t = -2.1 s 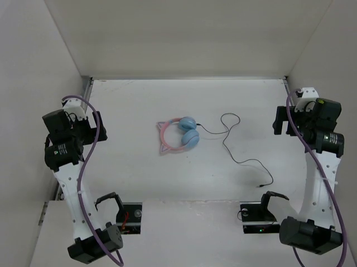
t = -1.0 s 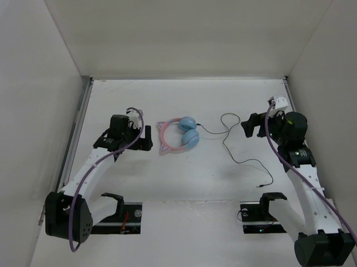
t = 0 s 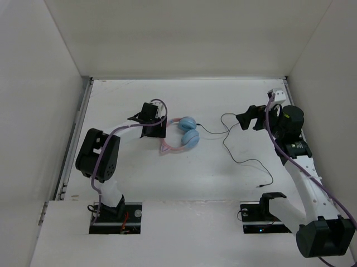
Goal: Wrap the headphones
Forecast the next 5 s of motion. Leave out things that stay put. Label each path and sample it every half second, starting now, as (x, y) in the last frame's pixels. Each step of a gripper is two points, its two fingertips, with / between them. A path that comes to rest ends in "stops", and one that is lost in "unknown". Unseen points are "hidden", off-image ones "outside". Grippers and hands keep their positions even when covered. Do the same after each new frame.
pink and blue cat-ear headphones: (180, 135) (183, 135) (186, 126) (189, 108) (187, 90) (180, 59) (160, 33) (151, 40) (166, 79) (196, 108) (212, 108)
robot's left gripper: (154, 134)/(164, 135) (165, 134)/(167, 134) (168, 130)/(170, 130) (169, 101)/(171, 102) (166, 79)/(168, 80) (161, 52)/(163, 52) (138, 26)/(139, 26) (125, 39)/(126, 39) (141, 74)/(143, 75) (178, 95)/(180, 96) (198, 95)/(199, 96)
robot's right gripper: (237, 115)/(254, 111) (240, 112)/(257, 110) (236, 116)/(252, 111) (216, 134)/(227, 120) (199, 132)/(203, 120) (194, 128)/(195, 119) (190, 139)/(190, 139) (201, 113)/(201, 113) (238, 85)/(238, 85) (229, 63)/(229, 63) (244, 64)/(244, 64)

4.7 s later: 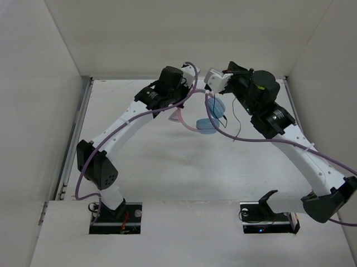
pink and blue cat-ear headphones: (200, 111) (218, 106) (221, 102) (234, 107) (237, 113) (239, 118) (234, 124) (208, 126) (180, 122) (175, 123) (192, 118)
robot's left gripper: (183, 98)/(185, 99) (203, 88)/(205, 89) (202, 82)/(204, 83) (215, 75)/(217, 77) (218, 96)/(220, 98) (226, 94)/(227, 96) (223, 108)/(224, 110) (196, 106)/(198, 107) (161, 116)/(162, 116) (155, 119)/(156, 119) (175, 114)/(177, 114)
robot's right gripper: (231, 61)/(231, 61) (245, 67)/(245, 67) (247, 72)/(247, 72) (244, 74)/(244, 74) (244, 74)/(244, 74) (242, 75)/(242, 75) (236, 69)/(236, 69) (236, 69)/(236, 69) (241, 82)/(241, 82) (244, 104)/(244, 104) (235, 76)/(235, 76)

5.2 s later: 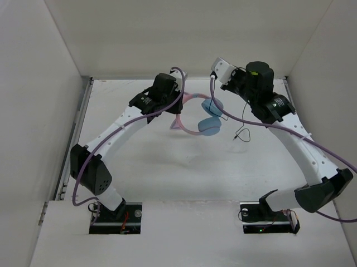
pink and blue cat-ear headphones: (199, 115) (220, 95) (224, 101) (232, 98) (241, 92) (247, 84) (247, 66) (250, 55) (248, 47) (238, 34) (231, 24)
robot's left gripper: (179, 107)/(181, 107) (195, 89)/(197, 89) (201, 93)/(203, 93) (208, 88)/(210, 88) (215, 79)/(217, 80) (222, 71)/(224, 72) (217, 54)/(220, 54) (218, 44)/(221, 45) (216, 36)/(218, 37) (201, 22)/(204, 22) (194, 16)/(197, 16)
robot's right gripper: (232, 73)/(232, 73) (235, 60)/(235, 60) (257, 45)/(257, 45) (241, 54)/(241, 54) (239, 60)/(239, 60) (235, 65)/(235, 65) (230, 68)/(230, 68) (228, 67)/(228, 66) (227, 71)/(226, 71) (224, 87)/(222, 86) (216, 109)/(214, 109)

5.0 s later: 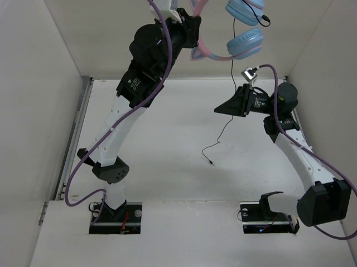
pink and blue cat-ear headphones: (231, 23) (221, 17) (218, 15) (210, 13) (202, 12) (194, 11) (188, 13) (189, 59) (199, 84) (211, 104) (221, 111)
robot's left gripper: (194, 16)/(197, 16) (185, 15)/(188, 14) (182, 15)/(185, 15) (176, 16)/(179, 16) (167, 13)/(170, 13) (159, 14)/(162, 14) (155, 15)/(158, 14) (167, 57)/(169, 57) (174, 69)/(176, 70) (195, 94)/(197, 96) (202, 95)/(204, 97)
robot's right gripper: (216, 109)/(214, 109) (213, 116)/(213, 115) (209, 124)/(209, 124) (205, 126)/(206, 125) (204, 133)/(206, 130) (202, 140)/(205, 136) (200, 135)/(200, 135) (212, 103)/(212, 103) (233, 65)/(233, 65) (250, 57)/(250, 57) (256, 67)/(256, 67)

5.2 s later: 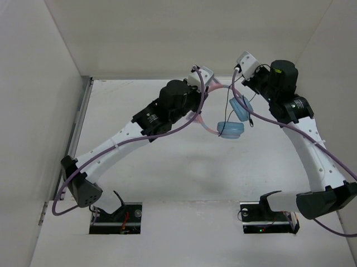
pink and blue cat-ear headphones: (224, 111) (231, 101) (246, 87) (259, 71) (257, 55) (249, 46) (245, 42) (238, 35) (233, 39) (229, 47) (231, 67)
robot's left gripper: (205, 92)/(207, 94) (209, 82)/(211, 83) (224, 66)/(226, 67) (232, 51)/(235, 52) (225, 36)/(228, 38) (216, 30)/(219, 31) (211, 27)/(214, 28) (204, 22)/(207, 23) (201, 21)/(204, 22) (200, 34)/(203, 35) (204, 50)/(207, 51)
robot's right gripper: (253, 73)/(253, 73) (250, 81)/(250, 81) (237, 85)/(238, 84) (232, 93)/(232, 92) (228, 106)/(229, 105) (228, 111)/(228, 110) (227, 112)/(228, 112) (226, 115)/(227, 115) (227, 116)/(227, 116) (232, 105)/(232, 104) (234, 110)/(235, 110)

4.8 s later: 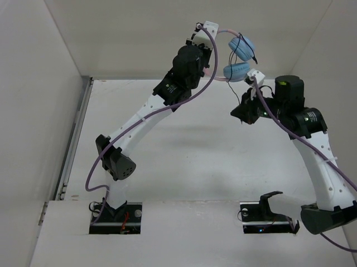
pink and blue cat-ear headphones: (229, 55) (233, 80) (235, 97) (237, 106) (236, 108) (232, 114) (230, 122) (229, 124) (221, 121) (197, 113) (188, 112)
robot's left gripper: (202, 43)/(204, 43) (211, 68)/(213, 69) (217, 82)/(219, 83) (223, 90)/(225, 92) (221, 92)/(223, 94) (216, 99)/(218, 101) (215, 108)/(217, 109) (215, 109)/(217, 110) (203, 109)/(205, 110) (178, 107)/(180, 107) (169, 111)/(170, 111)
robot's right gripper: (231, 112)/(231, 112) (243, 99)/(243, 99) (242, 98)/(242, 98) (239, 101)/(239, 100) (240, 101)/(242, 98) (237, 110)/(239, 105) (237, 115)/(240, 108) (237, 117)/(240, 110) (250, 94)/(259, 86) (257, 97)/(267, 92) (264, 99)/(274, 95)

